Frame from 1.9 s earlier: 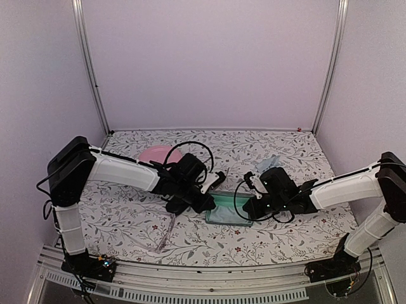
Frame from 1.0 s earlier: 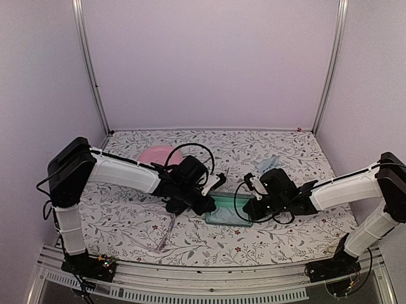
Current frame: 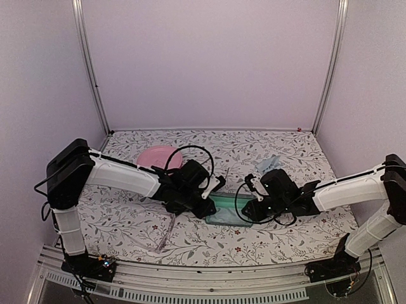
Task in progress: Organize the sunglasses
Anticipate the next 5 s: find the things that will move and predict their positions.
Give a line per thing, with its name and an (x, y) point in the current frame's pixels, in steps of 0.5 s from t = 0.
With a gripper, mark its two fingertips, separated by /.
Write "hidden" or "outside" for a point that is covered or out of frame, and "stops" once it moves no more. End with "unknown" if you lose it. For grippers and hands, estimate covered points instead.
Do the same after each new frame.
robot's left gripper: (211, 209)/(215, 212) (208, 209)/(215, 215) (218, 217)/(224, 223) (218, 216)/(225, 222) (218, 216)/(226, 223) (216, 206)/(226, 215) (207, 188)/(218, 199) (182, 181)/(196, 188) (163, 210)/(174, 215) (164, 228)/(171, 231) (169, 233)/(172, 234)
robot's right gripper: (243, 211)/(248, 209) (245, 214)/(251, 212) (245, 214)/(252, 212) (246, 214)/(253, 212) (247, 210)/(257, 207) (250, 197)/(266, 195) (250, 185)/(267, 182) (243, 193)/(259, 185) (239, 192)/(255, 184) stops

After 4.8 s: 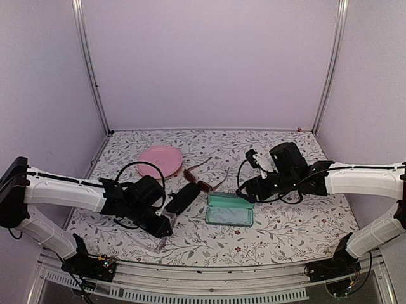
clear pink sunglasses with purple lenses: (159, 233) (163, 233) (163, 235) (161, 238) (174, 214) (189, 205) (199, 203) (205, 202) (210, 198) stops
robot's left gripper: (167, 232)/(171, 234) (172, 235)/(174, 236) (173, 238)/(174, 239) (166, 242)/(166, 242) (171, 223)/(171, 223) (187, 212)/(188, 213) (196, 211)/(196, 212) (198, 213)/(198, 214) (191, 197)/(208, 224) (165, 190)/(184, 209) (181, 197)/(196, 217)
robot's right gripper: (237, 192)/(252, 185) (236, 192)/(252, 185) (235, 194)/(250, 187) (230, 200)/(245, 192) (211, 189)/(225, 184) (200, 179)/(212, 179) (203, 188)/(207, 189) (207, 188)/(209, 189) (219, 183)/(220, 184) (228, 176)/(230, 177) (229, 181)/(230, 182)

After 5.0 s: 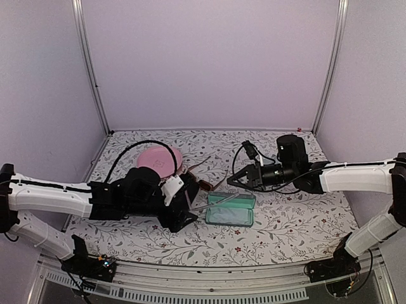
clear pink sunglasses with purple lenses: (213, 198) (215, 200) (217, 203) (220, 206) (221, 203) (221, 200) (222, 201) (221, 203) (220, 205) (219, 207) (217, 208)
robot's left gripper: (182, 198)/(196, 217) (200, 203)/(210, 222) (204, 208)/(212, 231) (194, 204)/(202, 222) (200, 206)/(201, 217) (203, 207)/(203, 214) (203, 207)/(203, 212) (203, 206)/(205, 210) (201, 207)/(204, 212) stops
robot's right gripper: (229, 181)/(230, 182) (228, 181)/(229, 182) (229, 186)/(230, 187) (234, 187)/(234, 186) (234, 183)/(234, 181) (234, 180)/(234, 179) (234, 182)/(234, 180) (233, 190)/(235, 186) (228, 193)/(236, 184) (215, 205)/(227, 190) (211, 214)/(226, 196)

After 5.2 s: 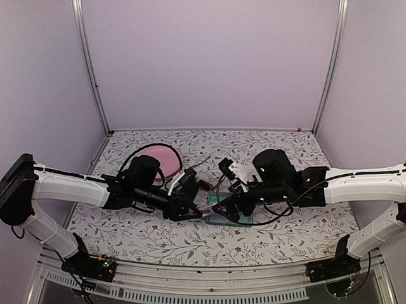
clear pink sunglasses with purple lenses: (216, 208) (214, 210) (212, 213) (211, 214) (210, 216) (209, 218) (208, 220) (209, 223) (209, 226) stops
robot's left gripper: (198, 210)/(201, 214) (197, 211)/(200, 215) (195, 211)/(197, 215) (195, 213)/(196, 216) (193, 215)/(194, 217) (190, 218)/(191, 219) (190, 221)/(191, 221) (190, 225)/(191, 224) (190, 227)/(190, 226) stops
robot's right gripper: (213, 210)/(229, 191) (214, 211)/(229, 193) (210, 224)/(222, 205) (210, 223)/(220, 207) (218, 226)/(228, 207) (224, 226)/(231, 213) (226, 225)/(230, 216) (229, 226)/(230, 220) (226, 231)/(230, 218) (222, 233)/(225, 221) (221, 233)/(223, 225)

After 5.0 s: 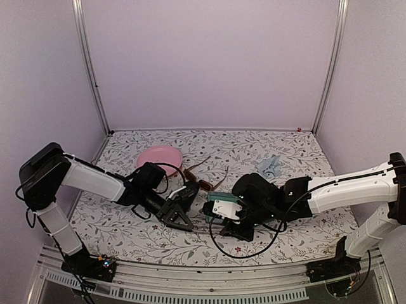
clear pink sunglasses with purple lenses: (209, 228) (209, 228) (212, 224) (223, 218) (231, 210) (230, 216) (229, 214) (231, 210) (230, 210) stops
robot's right gripper: (221, 233)/(223, 225) (222, 233)/(223, 226) (227, 229)/(229, 224) (236, 219)/(238, 215) (241, 210)/(243, 208) (242, 214)/(243, 212) (240, 211)/(241, 209) (241, 212)/(242, 210) (241, 213)/(242, 211) (239, 211)/(240, 210) (237, 211)/(237, 210)

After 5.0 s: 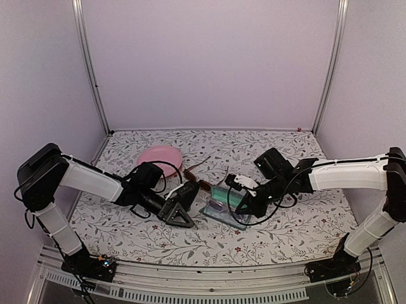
robot's left gripper: (190, 225)/(193, 224) (190, 225)/(193, 224) (190, 225)/(193, 224) (190, 225)/(193, 224) (191, 224)/(193, 223) (190, 211)/(197, 213) (199, 205)/(209, 216) (201, 209)/(210, 223) (204, 210)/(212, 222) stops
robot's right gripper: (237, 212)/(237, 211) (235, 216)/(236, 215) (235, 217)/(236, 216) (236, 217)/(239, 213) (237, 213)/(240, 208) (232, 212)/(240, 201) (239, 194)/(252, 185) (235, 200)/(244, 195) (234, 201)/(241, 198) stops

